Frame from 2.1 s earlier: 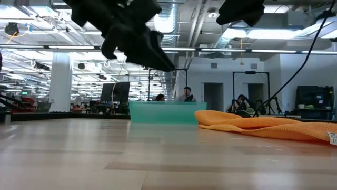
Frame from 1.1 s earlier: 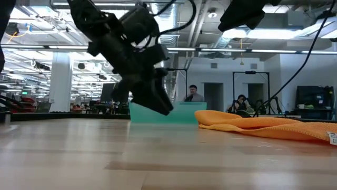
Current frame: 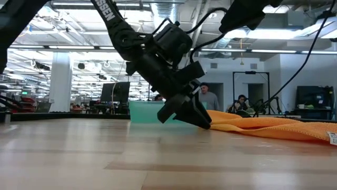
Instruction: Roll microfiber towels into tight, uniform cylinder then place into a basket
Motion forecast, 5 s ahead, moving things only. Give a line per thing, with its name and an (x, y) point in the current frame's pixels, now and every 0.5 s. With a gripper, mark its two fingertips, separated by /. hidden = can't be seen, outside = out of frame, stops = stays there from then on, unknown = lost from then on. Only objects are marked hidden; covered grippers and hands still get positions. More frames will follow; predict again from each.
orange microfiber towel: (273, 127) (273, 127) (274, 127) (273, 127) (261, 128) (251, 130) (245, 132) (242, 133) stops
robot's left gripper: (210, 121)/(209, 127) (207, 131)/(205, 134) (202, 139)/(202, 139) (195, 141)/(195, 141) (168, 130)/(168, 130) (138, 136)/(138, 136) (122, 140)/(122, 140) (108, 143)/(108, 143) stops
robot's right gripper: (223, 23)/(221, 30) (223, 22)/(221, 30) (223, 22)/(221, 30) (226, 26)/(223, 33) (228, 29)/(225, 35) (261, 49)/(258, 56) outside outside outside outside outside

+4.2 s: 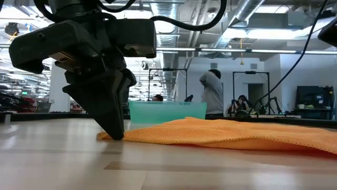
orange microfiber towel: (241, 134) (241, 134) (241, 134) (241, 134) (240, 122) (236, 93) (237, 79) (235, 96) (234, 112) (235, 117) (231, 119)
robot's left gripper: (109, 143)/(109, 143) (109, 143)/(109, 143) (110, 143)/(110, 143) (116, 140)/(116, 140) (115, 127)/(115, 127) (92, 79)/(92, 79) (101, 3)/(101, 3) (138, 56)/(138, 56) (166, 71)/(166, 71) (167, 78)/(167, 78) (167, 78)/(167, 78)
robot's right gripper: outside outside outside outside outside outside outside (298, 53)/(298, 53) (312, 86)/(312, 86) (300, 93)/(300, 93) (292, 95)/(292, 95)

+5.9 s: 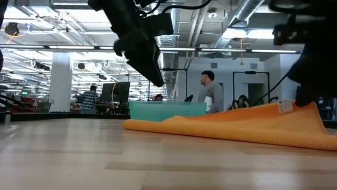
orange microfiber towel: (240, 127) (240, 130) (238, 131) (237, 131) (236, 132) (207, 130) (177, 129) (174, 129) stops
robot's left gripper: (161, 85)/(160, 86) (179, 79)/(176, 79) (179, 86)/(177, 85) (207, 84)/(208, 80) (223, 131)/(228, 130) (173, 150)/(169, 156) (125, 90)/(116, 101) (101, 94)/(95, 104) (101, 69)/(99, 76) (122, 66)/(122, 70) (128, 67)/(127, 70)
robot's right gripper: (298, 105)/(298, 105) (301, 119)/(304, 115) (307, 90)/(311, 81) (252, 42)/(257, 39) (254, 38)/(259, 36) (250, 40)/(256, 39) (249, 41)/(255, 40) (246, 41)/(251, 40) (218, 35)/(223, 36) (188, 79)/(190, 78) (178, 89)/(178, 89)

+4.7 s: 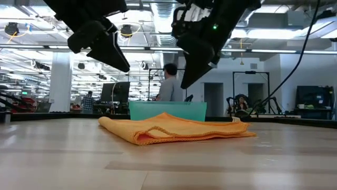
orange microfiber towel: (174, 129) (174, 129) (174, 129) (196, 129) (205, 130) stops
robot's left gripper: (128, 68)/(127, 71) (128, 68)/(127, 71) (128, 70)/(127, 74) (128, 71)/(127, 74) (127, 72)/(125, 75) (127, 73)/(125, 75) (126, 73)/(125, 76) (135, 70)/(131, 74) (153, 103)/(137, 113) (146, 132)/(124, 146) (146, 135)/(130, 145)
robot's right gripper: (181, 87)/(183, 87) (176, 105)/(176, 105) (176, 115)/(176, 115) (183, 128)/(184, 128) (219, 130)/(219, 129) (213, 101)/(214, 101) (236, 68)/(236, 67) (265, 59)/(265, 59) (257, 55)/(257, 54) (249, 58)/(249, 58) (250, 61)/(250, 61)

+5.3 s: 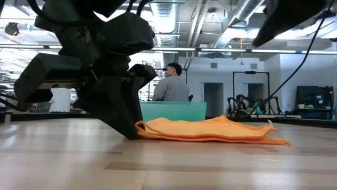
orange microfiber towel: (206, 131) (204, 130) (204, 130) (204, 130) (203, 130) (202, 130) (200, 130) (197, 126) (198, 109) (193, 90) (199, 101)
robot's left gripper: (143, 137)/(138, 140) (140, 130)/(139, 130) (140, 129)/(139, 129) (140, 129)/(140, 129) (139, 129)/(139, 129) (137, 130)/(137, 130) (137, 130)/(136, 131) (133, 132)/(133, 132) (112, 113)/(112, 113) (107, 57)/(106, 57) (144, 73)/(143, 73)
robot's right gripper: (254, 45)/(254, 45) (273, 18)/(271, 20) (271, 40)/(263, 45) (283, 42)/(269, 56) (271, 110)/(252, 105) (256, 143)/(242, 134) (254, 144)/(245, 138) (248, 140)/(247, 139) (247, 95)/(245, 95) (249, 30)/(246, 33) (247, 74)/(247, 74)

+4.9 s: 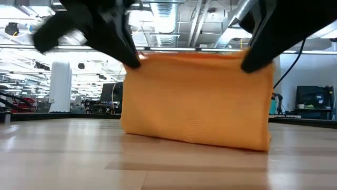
orange microfiber towel: (198, 99) (204, 108) (211, 116) (221, 119) (229, 124) (228, 126) (225, 128) stops
robot's left gripper: (138, 65)/(137, 66) (160, 82)/(160, 82) (163, 92)/(163, 92) (162, 91)/(162, 96) (182, 88)/(178, 92) (177, 110)/(172, 116) (174, 120)/(168, 123) (165, 126)/(159, 129) (162, 128)/(156, 131) (154, 117)/(146, 123) (151, 78)/(143, 87)
robot's right gripper: (249, 68)/(248, 69) (249, 94)/(249, 94) (252, 108)/(252, 108) (257, 109)/(258, 109) (260, 110)/(261, 109) (255, 106)/(259, 101) (241, 99)/(243, 99) (260, 132)/(262, 130) (269, 139)/(269, 136) (277, 102)/(272, 101) (291, 65)/(284, 64)

